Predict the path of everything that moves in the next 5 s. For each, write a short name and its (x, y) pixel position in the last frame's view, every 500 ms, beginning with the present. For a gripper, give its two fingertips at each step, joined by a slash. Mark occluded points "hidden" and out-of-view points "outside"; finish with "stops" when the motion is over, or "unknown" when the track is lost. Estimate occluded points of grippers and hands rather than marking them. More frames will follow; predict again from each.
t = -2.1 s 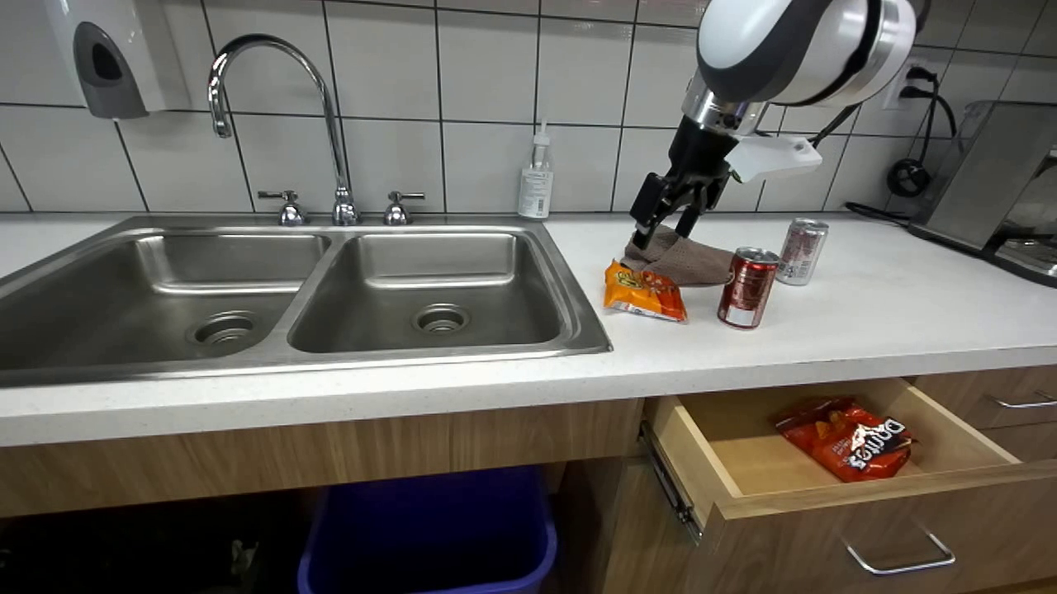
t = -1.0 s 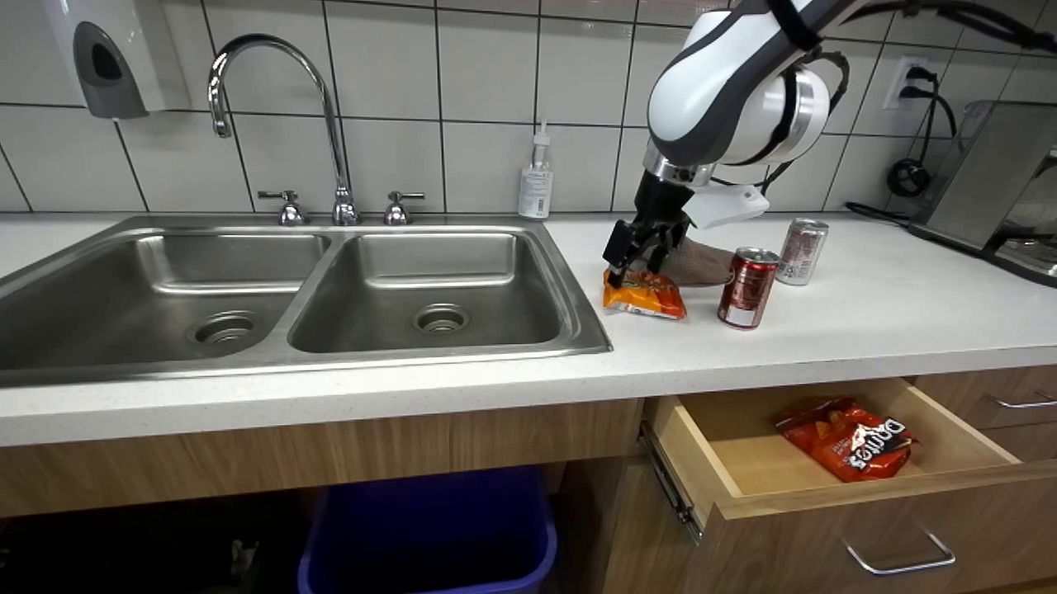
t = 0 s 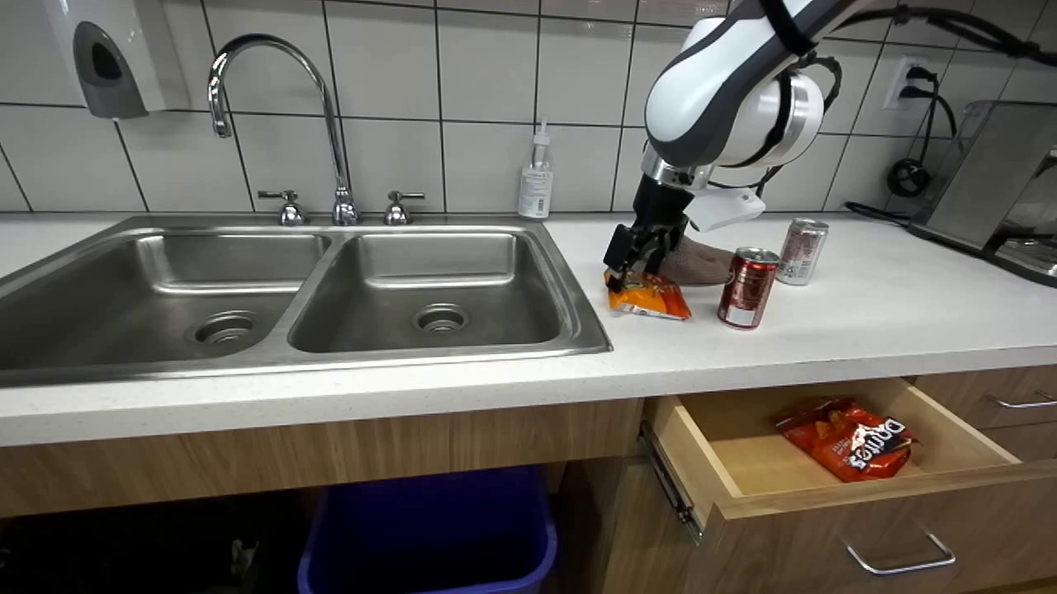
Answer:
orange Cheetos bag: (647, 295) (656, 301) (664, 307) (680, 318) (697, 329) (713, 340) (725, 349) stops
gripper: (647, 275)/(616, 290) (652, 282)/(623, 299) (661, 288)/(634, 306) (678, 299)/(652, 319) (694, 311)/(669, 334) (708, 320)/(684, 344) (728, 326)/(704, 352) (760, 334)/(735, 361) (792, 348)/(766, 375) (781, 309)/(753, 334) (745, 271)/(715, 293)

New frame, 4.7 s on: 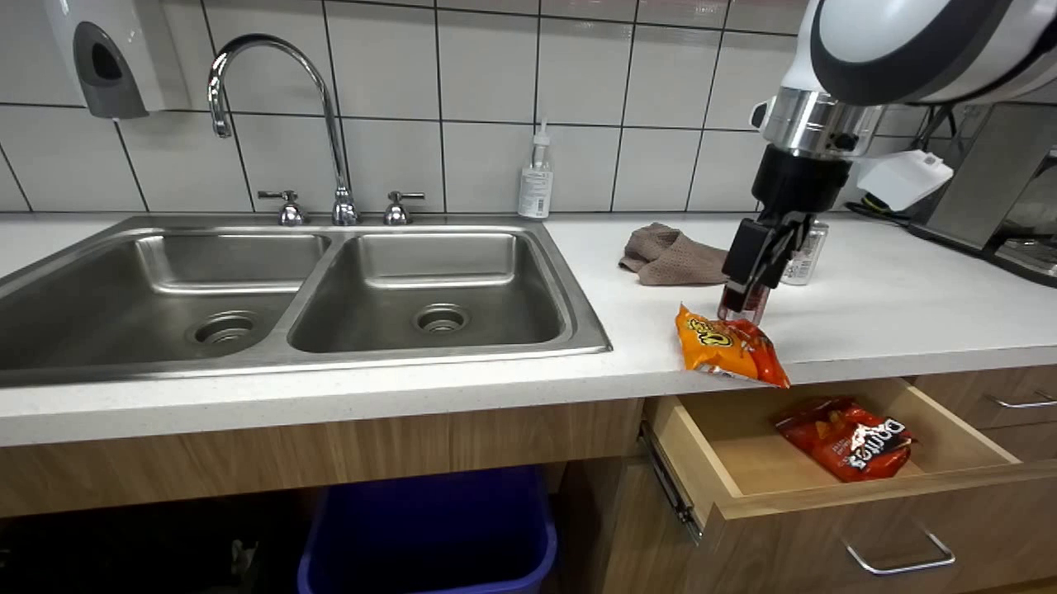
orange Cheetos bag: (730, 350) (730, 350) (730, 350) (730, 350) (731, 350) (736, 353) (751, 361) (755, 454) stops
gripper: (763, 284)/(734, 308) (728, 270)/(698, 292) (698, 286)/(671, 307) (692, 308)/(666, 329) (692, 317)/(667, 339) (700, 326)/(676, 349) (716, 335)/(692, 358) (733, 337)/(709, 361) (738, 327)/(714, 351) (745, 301)/(720, 325) (765, 301)/(733, 324)

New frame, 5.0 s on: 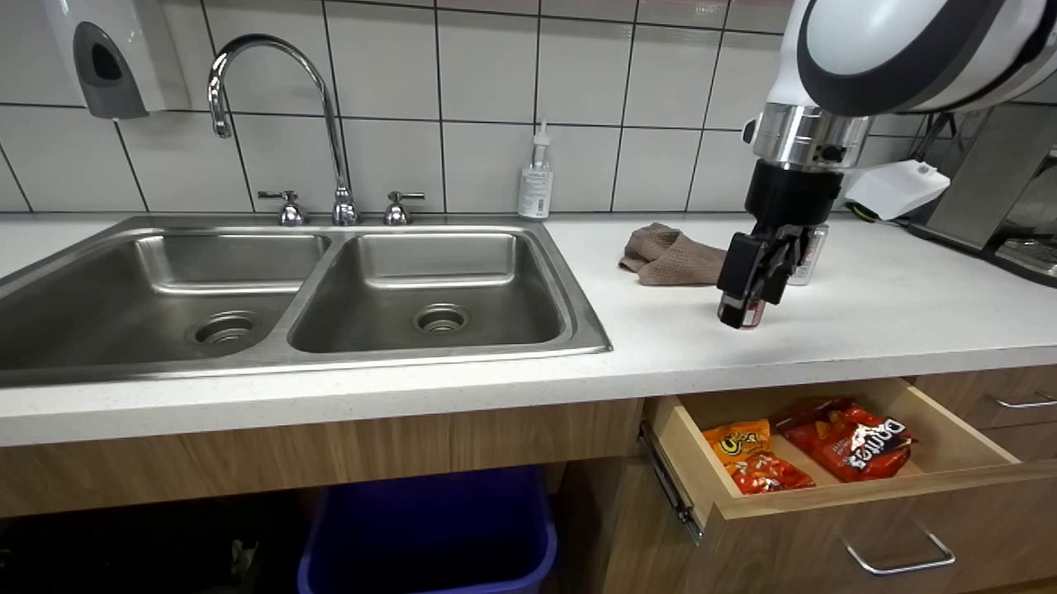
gripper: (765, 301)/(733, 324) (776, 305)/(740, 329) (777, 305)/(741, 329) (805, 303)/(767, 325) (853, 317)/(812, 341) (911, 357)/(864, 381) (964, 405)/(912, 429) (996, 424)/(942, 448) (1015, 454)/(958, 476) (1015, 455)/(958, 478) (1022, 477)/(966, 502)

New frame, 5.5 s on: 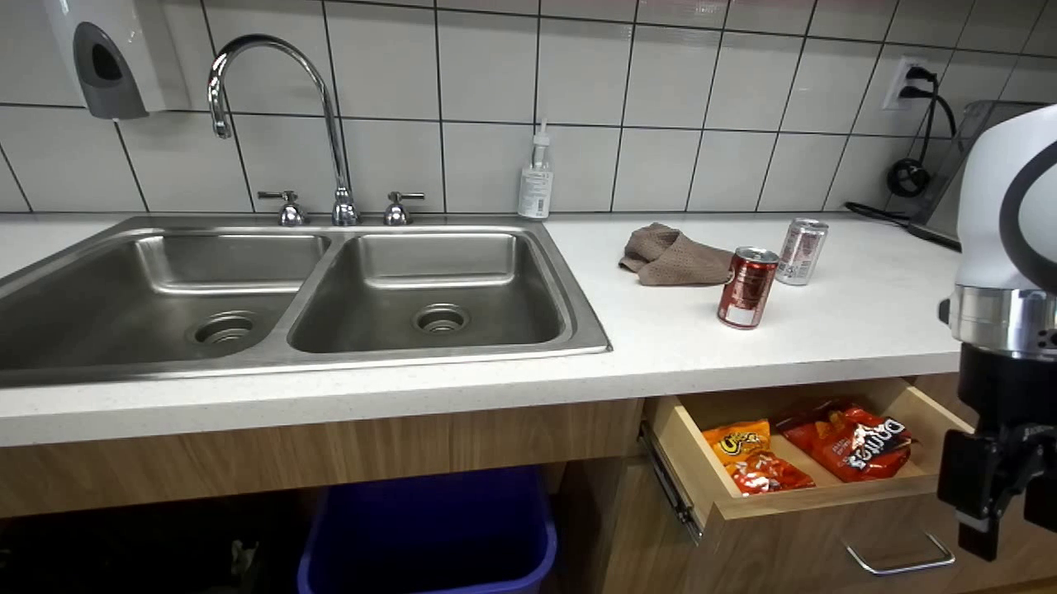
orange Cheetos bag: (755, 460) (755, 460) (755, 460) (751, 456) (747, 451) (739, 440) (730, 429) (720, 415) (712, 404) hidden hidden
red Doritos bag: (846, 439) (846, 439) (846, 439) (840, 435) (835, 431) (823, 421) (811, 411) (795, 397) (783, 388) hidden hidden
wooden drawer with metal handle: (842, 479) (842, 479) (842, 479) (838, 475) (835, 471) (825, 461) (814, 450) (802, 438) (791, 427) (778, 414) (775, 412)
gripper: (1035, 523)/(981, 553) (1016, 532)/(963, 562) (992, 522)/(935, 549) (969, 506)/(914, 530) (957, 494)/(901, 517) (938, 478)/(883, 499) (922, 464)/(865, 482) (902, 448)/(845, 463) (880, 433)/(824, 446) (857, 415)/(804, 427) (852, 414)/(799, 426)

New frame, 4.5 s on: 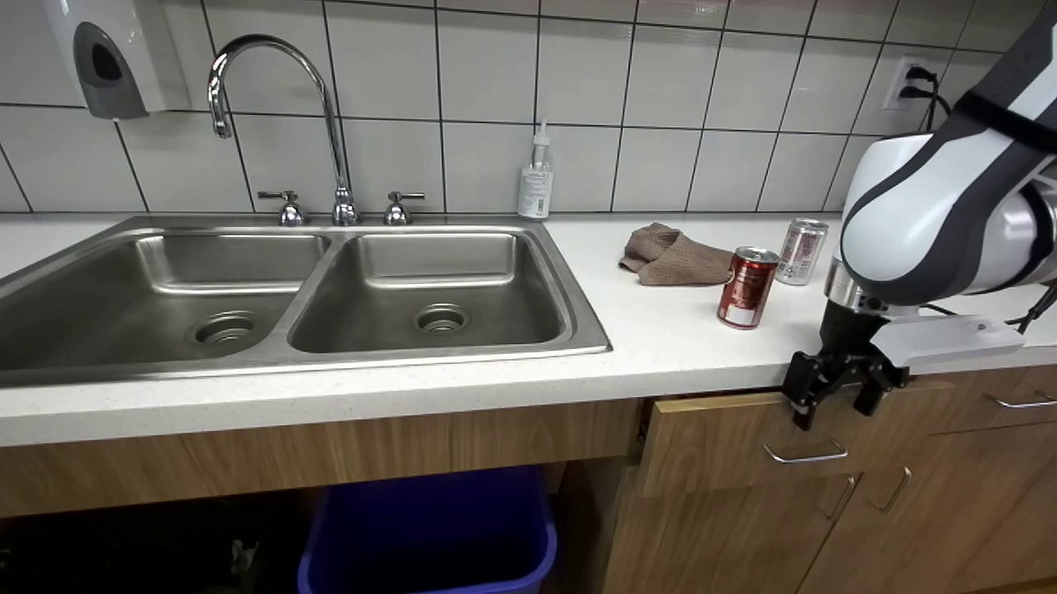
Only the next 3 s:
gripper: (859, 416)/(805, 428) (852, 414)/(799, 426) (860, 414)/(806, 426) (900, 420)/(842, 432) (938, 407)/(879, 422) (953, 380)/(893, 396) (954, 369)/(894, 386)

